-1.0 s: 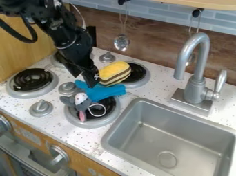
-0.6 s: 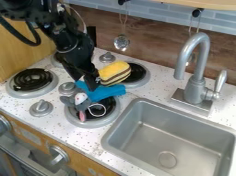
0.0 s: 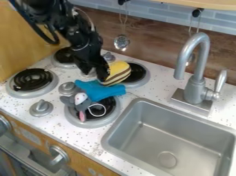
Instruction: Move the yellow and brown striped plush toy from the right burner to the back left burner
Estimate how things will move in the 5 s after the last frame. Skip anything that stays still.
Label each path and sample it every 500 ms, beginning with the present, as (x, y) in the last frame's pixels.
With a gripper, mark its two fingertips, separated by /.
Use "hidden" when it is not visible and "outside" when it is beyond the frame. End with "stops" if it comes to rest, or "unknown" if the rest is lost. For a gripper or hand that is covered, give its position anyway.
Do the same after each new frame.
yellow and brown striped plush toy: (114, 73) (114, 73) (116, 73) (116, 73) (116, 74) (113, 63) (101, 58) (88, 55) (80, 58) (72, 62) (67, 64)
black robot gripper: (86, 74)/(103, 81) (94, 75)/(110, 81) (102, 79)/(115, 85) (104, 77)/(111, 83) (104, 79)/(110, 85) (98, 69)/(106, 75) (87, 65)/(95, 71) (75, 61)/(84, 67) (67, 63)/(79, 69) (59, 64)/(74, 70) (54, 65)/(71, 71)

